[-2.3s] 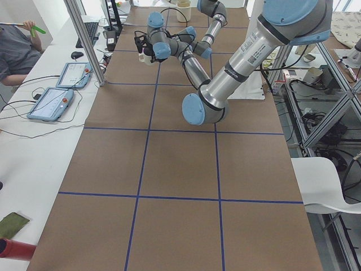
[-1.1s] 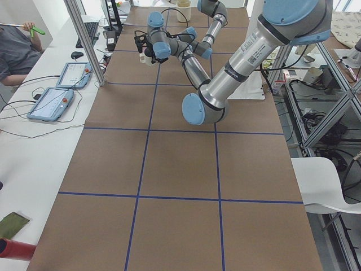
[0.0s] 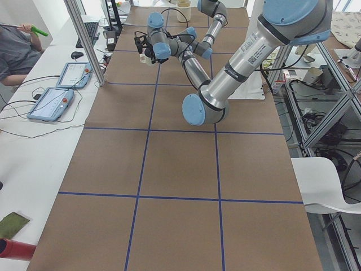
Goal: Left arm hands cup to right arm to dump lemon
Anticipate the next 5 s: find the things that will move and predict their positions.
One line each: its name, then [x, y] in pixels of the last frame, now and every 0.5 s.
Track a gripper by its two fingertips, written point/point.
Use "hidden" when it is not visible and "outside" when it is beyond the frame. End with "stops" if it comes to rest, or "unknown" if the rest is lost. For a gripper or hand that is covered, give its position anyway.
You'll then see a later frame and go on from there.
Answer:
white mug: [149, 59] [149, 59] [149, 59] [148, 59] [148, 60] [147, 61] [148, 65] [149, 73] [157, 95] [165, 117] [171, 134]
robot's left gripper: [153, 60]/[153, 59] [153, 60]/[152, 60] [152, 60]/[152, 59] [152, 59]/[152, 59] [152, 60]/[152, 59] [151, 61]/[151, 61] [150, 64]/[150, 63] [151, 72]/[151, 71] [158, 88]/[158, 88] [165, 115]/[165, 114] [170, 139]/[171, 139]
robot's right gripper: [151, 62]/[146, 52] [152, 62]/[146, 52] [155, 62]/[149, 52] [160, 61]/[154, 51] [164, 57]/[157, 48] [158, 56]/[154, 48] [154, 46]/[151, 39] [156, 31]/[154, 25] [158, 20]/[155, 14] [162, 8]/[158, 3] [164, 6]/[161, 1]

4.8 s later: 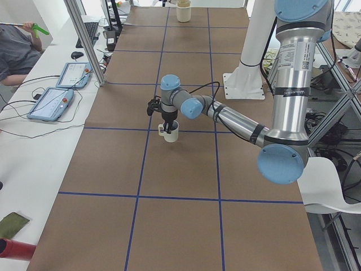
white mug: [170, 132] [171, 138] [172, 144] [172, 147] [172, 147] hidden hidden hidden hidden hidden hidden
robot's left gripper: [169, 132]/[169, 132] [171, 145]/[171, 145] [169, 148]/[170, 144] [159, 154]/[164, 140] [151, 172]/[159, 156] [161, 193]/[166, 174] [160, 194]/[166, 175] [161, 191]/[167, 171] [162, 190]/[167, 170] [167, 192]/[171, 172] [167, 191]/[171, 171]
robot's right gripper: [163, 6]/[160, 1] [165, 7]/[161, 1] [165, 7]/[162, 1] [166, 6]/[163, 1] [167, 6]/outside [169, 8]/[167, 2] [172, 10]/[171, 4] [174, 10]/[173, 4] [179, 6]/[178, 1] [183, 5]/[182, 0] [182, 6]/[182, 1]

